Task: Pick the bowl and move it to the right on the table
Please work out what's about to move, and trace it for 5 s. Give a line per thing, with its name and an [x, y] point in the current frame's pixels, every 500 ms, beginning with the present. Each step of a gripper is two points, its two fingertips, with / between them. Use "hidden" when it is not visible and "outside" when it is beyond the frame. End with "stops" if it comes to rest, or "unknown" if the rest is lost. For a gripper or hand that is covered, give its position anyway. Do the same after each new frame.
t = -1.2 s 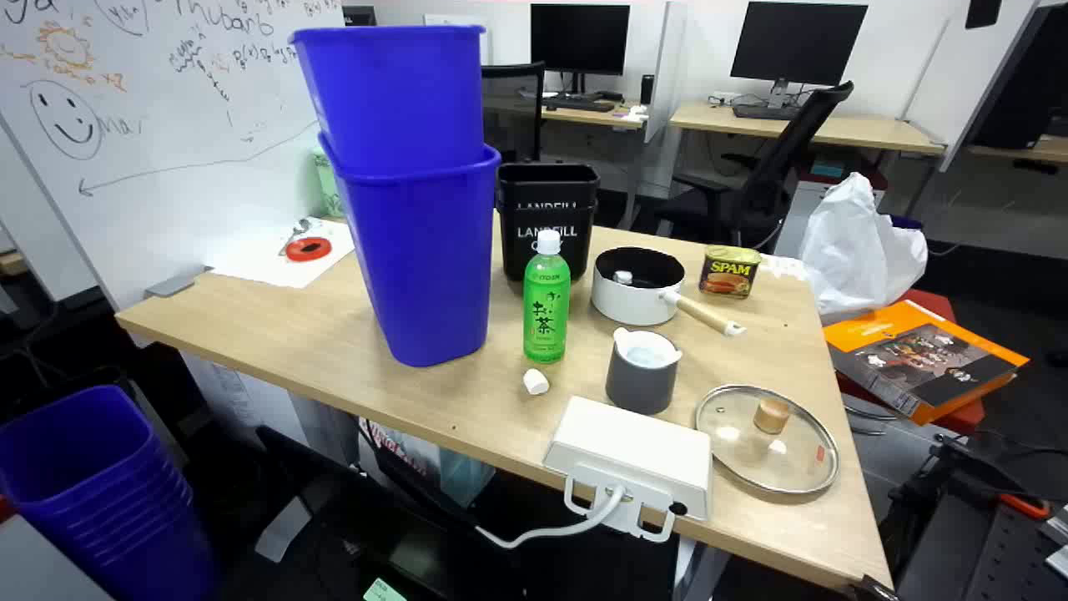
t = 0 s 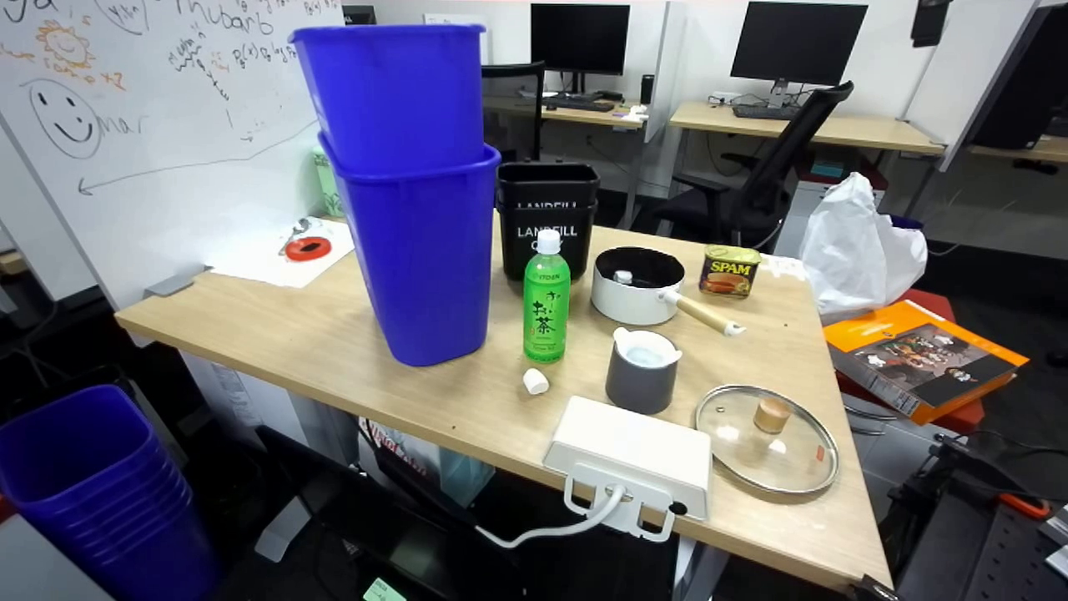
gray cup-like bowl with white top: [643, 371] [643, 371] [643, 371] [643, 371] [643, 371] [643, 371] [643, 371] [643, 371] [639, 374] [635, 378] [645, 335]
gripper: [924, 45]/[925, 38] [821, 97]/[825, 101] [757, 152]/[760, 174] [756, 149]/[760, 171] [712, 205]/[717, 238] [692, 269]/[695, 310] [670, 302]/[668, 348] [660, 301]/[655, 344] [651, 323]/[645, 361] [641, 342]/[638, 356] [644, 329]/[642, 335]

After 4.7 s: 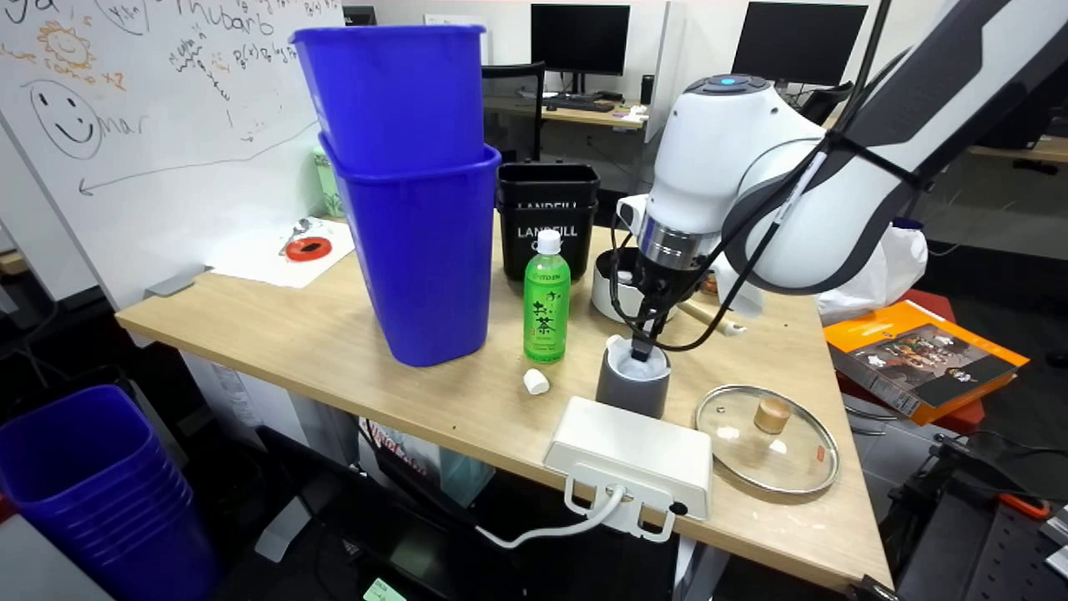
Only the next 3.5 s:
gray cup-like bowl with white top: [634, 379] [650, 312] [692, 260] [773, 230] [802, 261] [799, 303] [777, 329] [769, 334]
gripper: [640, 349]/[638, 356] [645, 300]/[642, 306] [717, 195]/[716, 201] [787, 178]/[785, 185] [817, 232]/[815, 239] [807, 277]/[804, 283] [790, 297]/[781, 309] [767, 265]/[747, 288]

